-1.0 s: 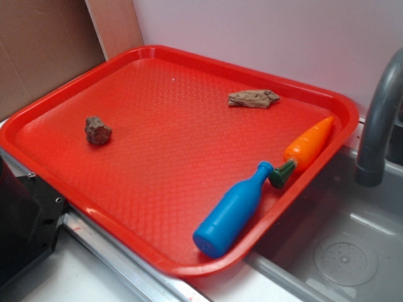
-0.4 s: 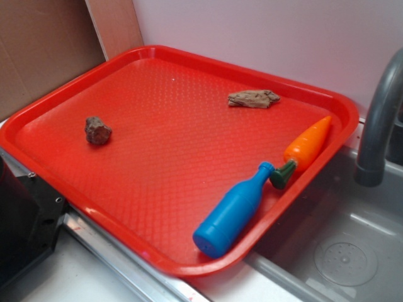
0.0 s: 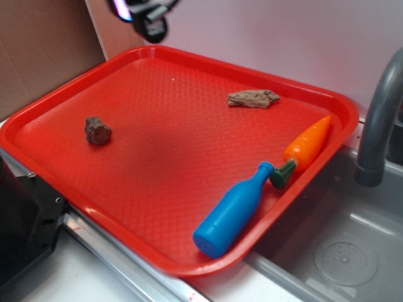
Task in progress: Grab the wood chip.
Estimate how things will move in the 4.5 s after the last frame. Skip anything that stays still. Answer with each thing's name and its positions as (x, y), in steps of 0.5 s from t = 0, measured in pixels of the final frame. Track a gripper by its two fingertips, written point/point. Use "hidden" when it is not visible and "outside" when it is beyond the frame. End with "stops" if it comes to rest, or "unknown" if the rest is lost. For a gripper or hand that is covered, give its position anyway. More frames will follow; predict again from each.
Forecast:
wood chip: (253, 99) (253, 99) (256, 101) (244, 109) (244, 109) (244, 110) (244, 112) (232, 110) (203, 60) hidden
robot's right gripper: (144, 28)/(165, 43) (243, 60)/(258, 83) (262, 83)/(272, 106) (229, 51)/(239, 76) (207, 23)/(213, 51) (253, 85)/(246, 111) (258, 111)/(247, 141) (252, 120)/(246, 138) (214, 60)/(216, 75) outside

